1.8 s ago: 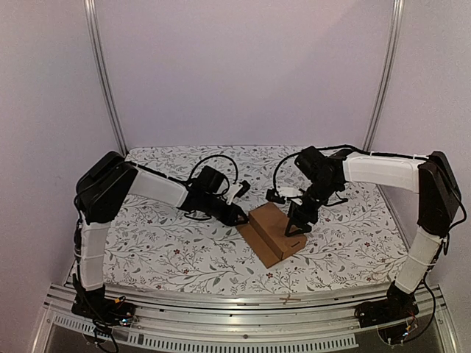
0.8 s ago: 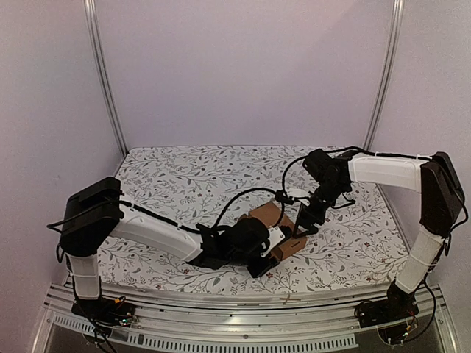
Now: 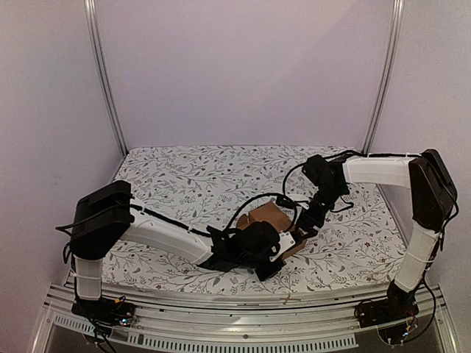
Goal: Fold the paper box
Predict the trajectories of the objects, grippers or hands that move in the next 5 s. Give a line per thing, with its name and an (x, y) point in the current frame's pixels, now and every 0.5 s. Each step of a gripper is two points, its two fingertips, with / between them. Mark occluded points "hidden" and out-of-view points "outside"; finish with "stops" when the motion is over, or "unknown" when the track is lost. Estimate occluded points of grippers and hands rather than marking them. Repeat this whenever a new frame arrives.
robot's left gripper: (280, 257)/(284, 265) (276, 261)/(278, 263) (274, 260)/(274, 260) (273, 259)/(274, 260) (275, 259)/(275, 259) (277, 258)/(277, 259) (279, 257)/(279, 258) (270, 250)/(276, 261) (236, 219)/(246, 231) (235, 206)/(243, 213) (242, 206)/(247, 209)
robot's right gripper: (295, 240)/(300, 226) (295, 241)/(300, 229) (295, 242)/(300, 230) (295, 242)/(299, 230) (294, 244)/(298, 232) (295, 243)/(299, 233) (295, 243)/(299, 232) (296, 239)/(300, 226) (301, 222)/(305, 205) (292, 219)/(299, 205) (285, 220)/(293, 207)

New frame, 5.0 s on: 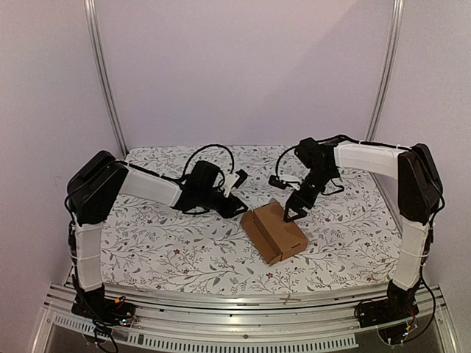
robot's left gripper: (242, 206)/(246, 209) (246, 212)/(248, 214) (248, 214)/(248, 214) (247, 216)/(247, 216) (247, 217)/(247, 217) (249, 219)/(249, 220) (250, 220)/(250, 220) (251, 218)/(251, 219) (253, 219)/(253, 219) stops
robot's right gripper: (285, 221)/(292, 208) (284, 222)/(291, 210) (282, 223)/(290, 213) (282, 223)/(290, 214) (282, 223)/(290, 214) (283, 223)/(291, 215) (284, 224)/(292, 216) (283, 225)/(290, 216) (281, 228)/(286, 219) stops

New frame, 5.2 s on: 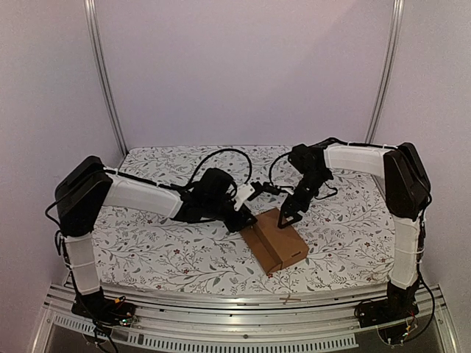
robot's left gripper: (250, 214)/(256, 222) (240, 218)/(247, 223) (242, 226)/(245, 228) (246, 225)/(246, 225) (249, 227)/(249, 227) (247, 230)/(247, 230) (246, 233)/(246, 233) (246, 230)/(246, 230) (248, 228)/(249, 228) (251, 226)/(251, 226) (256, 222)/(256, 223)
robot's right gripper: (280, 227)/(285, 217) (275, 212)/(283, 205) (275, 219)/(283, 214) (275, 220)/(283, 216) stops

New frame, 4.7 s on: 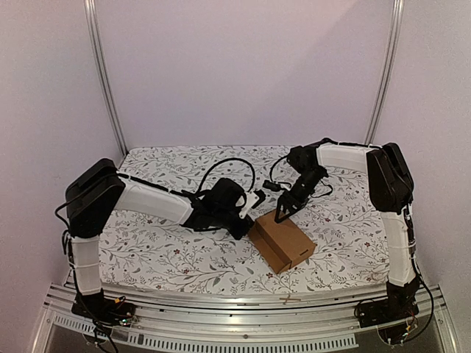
robot's left gripper: (253, 225)/(253, 225) (256, 222)/(256, 223) (246, 209)/(252, 215) (241, 258)/(244, 261) (261, 260)/(263, 264) (271, 251)/(272, 254) (264, 252)/(266, 255) (255, 255)/(257, 258) (243, 260)/(245, 263) (246, 260)/(248, 263) (247, 260)/(249, 263)
robot's right gripper: (276, 222)/(282, 218) (276, 222)/(282, 218) (274, 220)/(280, 216) (291, 210)/(299, 205) (300, 236)/(307, 230) (296, 244)/(302, 236) (295, 239)/(302, 233) (295, 236)/(302, 232) (293, 227)/(299, 221) (281, 234)/(286, 227) (280, 241)/(286, 233)

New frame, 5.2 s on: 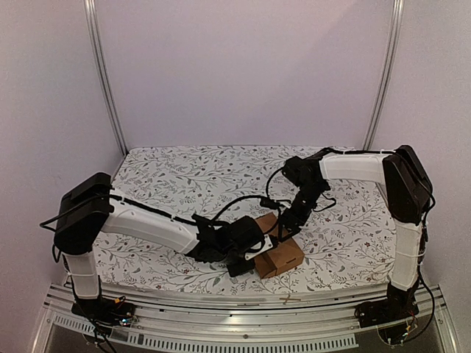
robot's left gripper: (248, 258)/(249, 261) (253, 254)/(255, 257) (260, 251)/(261, 255) (260, 250)/(261, 254) (263, 259)/(264, 262) (270, 274)/(271, 277) (285, 261)/(286, 264) (285, 257)/(289, 265) (261, 269)/(263, 275) (242, 274)/(244, 278) (246, 256)/(248, 259)
robot's right gripper: (280, 241)/(286, 233) (280, 242)/(285, 234) (279, 242)/(285, 235) (281, 241)/(288, 236) (281, 242)/(288, 237) (280, 243)/(287, 239) (277, 240)/(283, 237) (281, 233)/(289, 230) (290, 218)/(297, 213) (274, 210)/(280, 204) (267, 236)/(267, 232)

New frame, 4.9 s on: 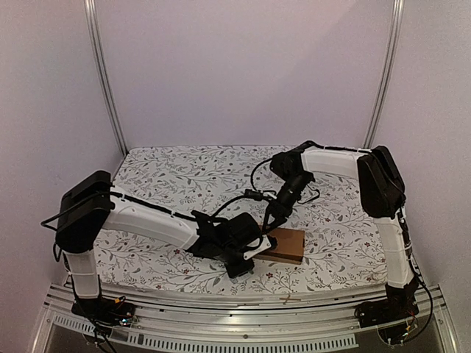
robot's left gripper: (247, 262)/(248, 265) (245, 253)/(247, 256) (226, 252)/(228, 256) (239, 245)/(241, 247) (245, 238)/(246, 241) (235, 253)/(237, 256) (254, 273)/(255, 275) (262, 269)/(262, 271) (255, 257)/(256, 258) (241, 226)/(244, 229) (259, 224)/(260, 224)
robot's right gripper: (265, 232)/(266, 228) (271, 235)/(270, 231) (283, 217)/(284, 214) (280, 229)/(282, 225) (278, 234)/(281, 231) (299, 244)/(301, 239) (306, 266)/(305, 263) (301, 272)/(301, 270) (299, 268)/(299, 266) (304, 232)/(306, 229) (297, 227)/(300, 225)

